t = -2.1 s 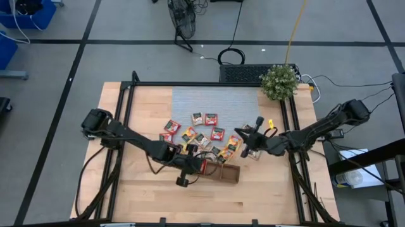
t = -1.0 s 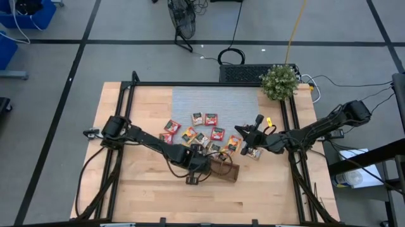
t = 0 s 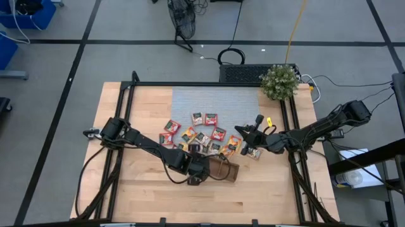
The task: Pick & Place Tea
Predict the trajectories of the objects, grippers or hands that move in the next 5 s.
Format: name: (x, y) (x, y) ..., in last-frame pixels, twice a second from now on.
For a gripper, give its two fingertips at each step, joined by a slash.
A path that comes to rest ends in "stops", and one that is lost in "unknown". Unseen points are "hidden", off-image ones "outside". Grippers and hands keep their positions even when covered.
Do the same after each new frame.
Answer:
red tea packet: (218, 134) (218, 134) (218, 134) (218, 134) hidden hidden hidden hidden (215, 124) (209, 122) (205, 122)
robot's left gripper: (202, 164)/(202, 164) (202, 169)/(202, 170) (204, 173)/(204, 174) (201, 164)/(201, 165) (195, 146)/(195, 147) (194, 145)/(194, 146) (194, 144)/(194, 146) (194, 144)/(194, 146) (194, 144)/(194, 146) (195, 125)/(197, 128) (198, 115)/(203, 122)
robot's right gripper: (234, 126)/(234, 126) (234, 126)/(234, 126) (234, 126)/(234, 126) (234, 126)/(234, 126) (222, 135)/(223, 130) (218, 140)/(219, 132) (217, 142)/(218, 135) (218, 141)/(219, 137) (219, 135)/(219, 135) (212, 123)/(212, 123) (208, 125)/(208, 124)

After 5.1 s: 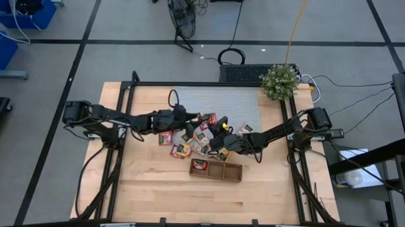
red tea packet: (204, 122) (204, 122) (204, 121) (202, 132) (201, 151) (199, 166) stops
robot's left gripper: (198, 115)/(203, 121) (202, 116)/(204, 120) (203, 118)/(203, 118) (201, 141)/(201, 141) (196, 161)/(196, 162) (199, 166)/(199, 166) (200, 167)/(200, 167) (201, 162)/(201, 164) (202, 158)/(201, 164) (202, 154)/(201, 161) (196, 140)/(196, 148)
robot's right gripper: (207, 125)/(207, 124) (207, 125)/(207, 124) (206, 126)/(207, 125) (215, 127)/(217, 122) (231, 120)/(233, 116) (231, 120)/(233, 116) (231, 119)/(233, 116) (231, 119)/(233, 116) (231, 120)/(233, 116) (227, 123)/(229, 120) (213, 129)/(214, 123)

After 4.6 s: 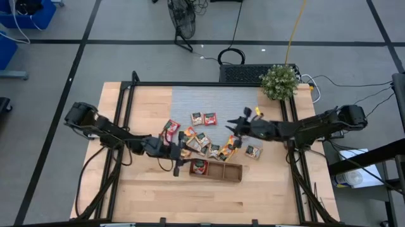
red tea packet: (209, 119) (209, 119) (210, 118) (210, 118) (206, 119) (203, 121) (202, 123) (202, 123) (202, 123) (201, 123) (196, 138)
robot's left gripper: (200, 152)/(199, 159) (196, 139)/(196, 147) (195, 136)/(196, 143) (195, 136)/(196, 143) (195, 130)/(197, 136) (193, 118)/(196, 122) (194, 117)/(197, 120) (196, 118)/(198, 122) (199, 119)/(201, 122) (200, 120)/(201, 121) (201, 134)/(201, 134)
robot's right gripper: (225, 125)/(226, 121) (212, 127)/(212, 122) (211, 124)/(212, 119) (213, 121)/(213, 121) (207, 122)/(207, 122) (204, 126)/(204, 126) (204, 126)/(204, 126) (204, 126)/(204, 126) (204, 126)/(204, 126) (204, 126)/(204, 126) (209, 126)/(210, 124)

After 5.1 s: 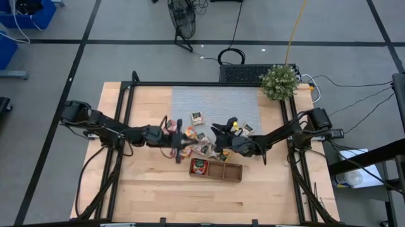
red tea packet: (194, 141) (200, 163) (202, 166) (202, 167) (201, 167) (201, 167) (201, 167) hidden hidden hidden hidden
robot's left gripper: (200, 143)/(200, 143) (198, 165)/(198, 165) (201, 168)/(201, 168) (200, 167)/(200, 167) (201, 165)/(200, 168) (201, 156)/(200, 160) (204, 170)/(204, 170) (203, 173)/(203, 173) (201, 174)/(201, 174) (202, 168)/(202, 168) (202, 162)/(202, 162)
robot's right gripper: (211, 125)/(213, 123) (222, 120)/(224, 117) (222, 121)/(223, 118) (222, 121)/(223, 118) (222, 121)/(223, 119) (222, 122)/(223, 119) (222, 123)/(224, 120) stops

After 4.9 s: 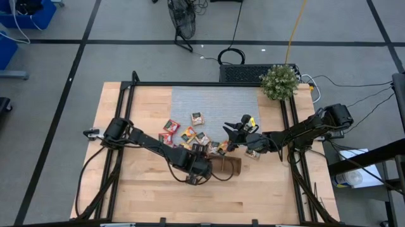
red tea packet: (172, 127) (172, 127) (172, 127) (172, 127) (172, 127) hidden hidden hidden (195, 152) (196, 154) (199, 157)
robot's left gripper: (202, 163)/(201, 163) (201, 160)/(201, 160) (204, 159)/(204, 159) (194, 145)/(195, 147) (172, 127)/(177, 131) (174, 126)/(179, 130) (173, 129)/(178, 132) (175, 131)/(175, 131) (185, 137)/(186, 138) (196, 157)/(196, 158) (197, 154)/(198, 158)

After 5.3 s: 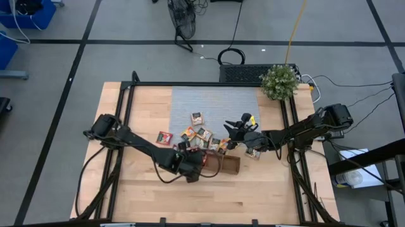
robot's left gripper: (197, 155)/(199, 162) (199, 153)/(200, 160) (205, 159)/(205, 159) (205, 164)/(205, 164) (202, 163)/(202, 163) (199, 161)/(199, 161) (199, 164)/(199, 164) (199, 162)/(199, 162) (201, 163)/(202, 164) (197, 156)/(197, 157) (174, 139)/(177, 142)

